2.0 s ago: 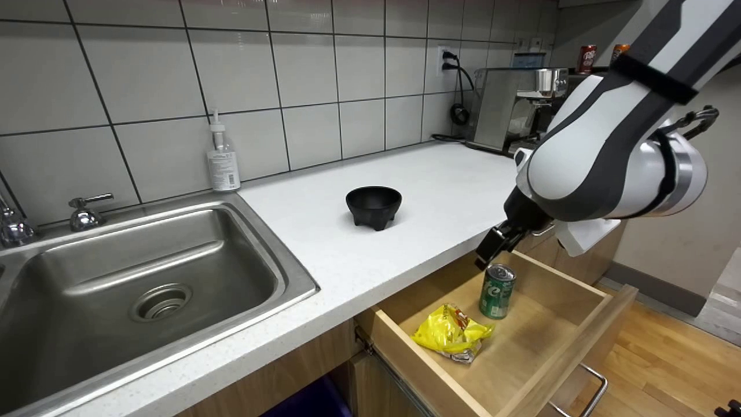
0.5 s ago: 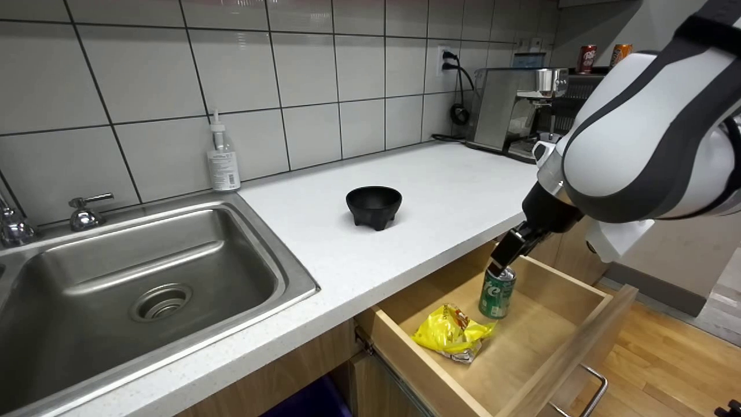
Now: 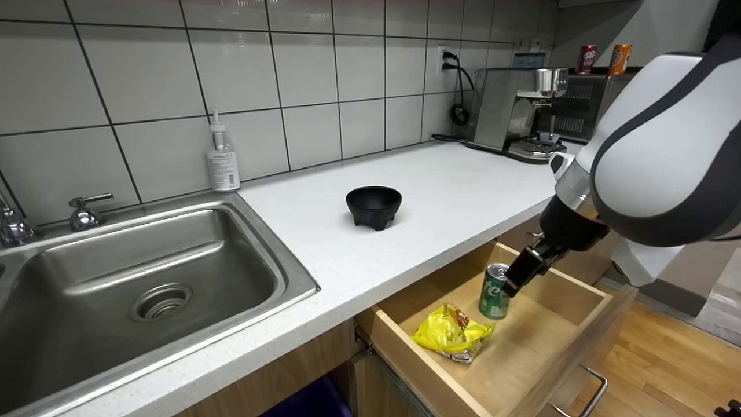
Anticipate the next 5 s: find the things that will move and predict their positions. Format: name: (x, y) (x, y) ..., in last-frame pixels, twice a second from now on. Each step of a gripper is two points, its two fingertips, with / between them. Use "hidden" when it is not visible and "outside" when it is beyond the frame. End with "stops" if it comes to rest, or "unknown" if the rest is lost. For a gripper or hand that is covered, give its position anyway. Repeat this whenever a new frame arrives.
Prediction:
gripper: (535, 270)/(509, 292) (547, 280)/(521, 304) (554, 287)/(529, 309) (557, 290)/(533, 313) (558, 291)/(533, 313) (560, 297)/(535, 319) (560, 298)/(535, 321) (560, 298)/(535, 321) (560, 299)/(535, 322) (567, 307)/(545, 333) (573, 313)/(553, 342)

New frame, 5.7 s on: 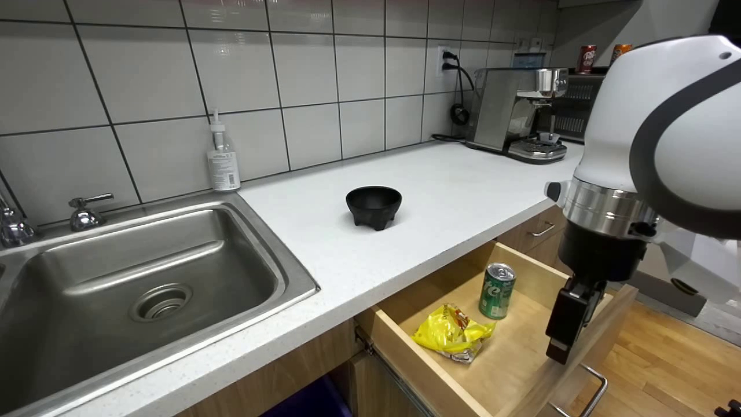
gripper: (574, 322)/(557, 357) (579, 332)/(564, 369) (583, 336)/(569, 375) (584, 338)/(570, 377) (584, 338)/(570, 377) (577, 327)/(563, 365) (577, 318)/(566, 358) (598, 347)/(591, 393) (616, 379)/outside (617, 382)/outside (602, 370)/outside

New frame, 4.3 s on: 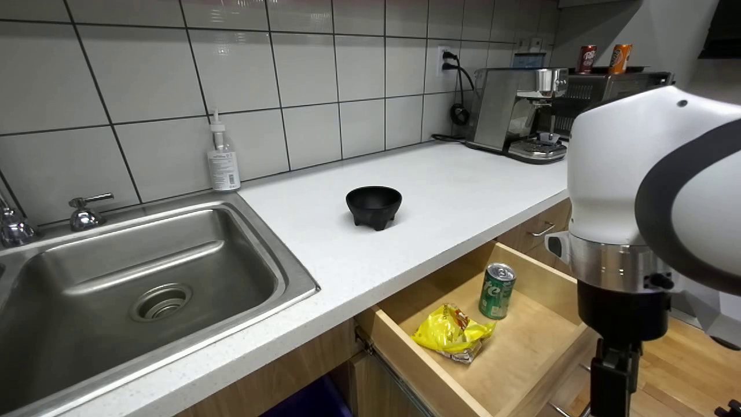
wooden drawer with metal handle: (498, 338) (498, 338) (498, 338) (497, 338) (494, 337) (490, 335) (484, 333) (481, 331) stops
green soda can: (497, 291) (497, 291) (497, 291) (496, 290) (493, 288) (489, 286) (485, 284) (482, 282) stops
yellow chip bag: (453, 332) (453, 332) (453, 332) (452, 332) (449, 330) (445, 328) (441, 324) (438, 321) stops
gripper: (620, 383)/outside (608, 375)/outside (596, 365)/(575, 409) (591, 358)/(568, 399) (589, 351)/(565, 390) (586, 343)/(562, 381) (574, 336)/(549, 371) (571, 333)/(545, 367) stops

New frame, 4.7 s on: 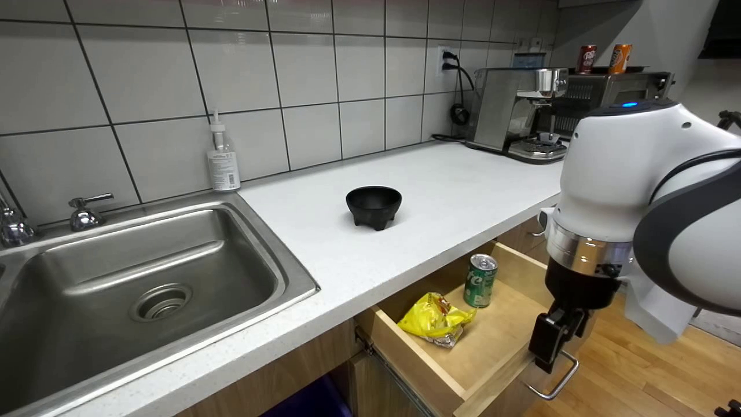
wooden drawer with metal handle: (478, 330) (478, 330) (478, 330) (478, 330) (478, 330) (477, 330) (474, 328) (469, 325) (458, 319) (448, 314) (441, 311)
green soda can: (479, 280) (479, 280) (479, 280) (479, 280) (479, 280) (479, 280) (476, 278) (472, 276) (464, 270) stops
yellow chip bag: (435, 320) (435, 320) (435, 320) (435, 320) (435, 320) (435, 319) (432, 317) (428, 313) (418, 305) (409, 298) (402, 293)
gripper: (570, 332)/(545, 367) (570, 332)/(545, 367) (569, 332)/(544, 366) (569, 332)/(544, 366) (574, 339)/(550, 376) (572, 344)/(549, 383) (563, 337)/(539, 374) (552, 327)/(526, 361) (537, 315)/(510, 345) (523, 306)/(496, 333) (513, 299)/(486, 325)

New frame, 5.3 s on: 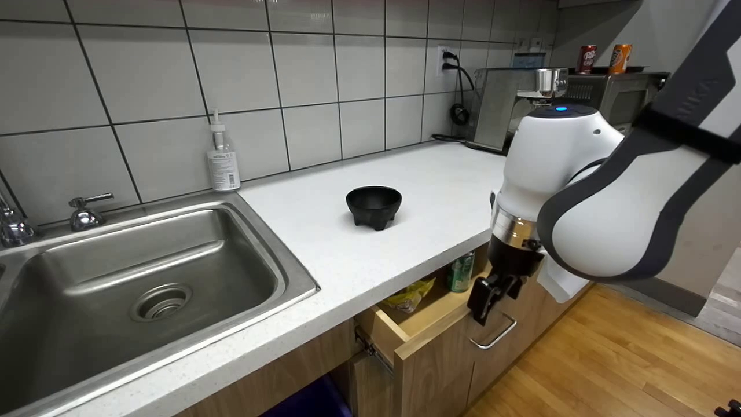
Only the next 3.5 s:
wooden drawer with metal handle: (437, 308) (430, 304) (424, 300) stops
yellow chip bag: (398, 290) (392, 284) (386, 280) stops
gripper: (508, 295)/(481, 321) (501, 290)/(474, 314) (494, 284)/(467, 308) (493, 281)/(466, 303) (498, 283)/(472, 307) (512, 275)/(486, 301) (519, 248)/(491, 271) (522, 239)/(493, 261)

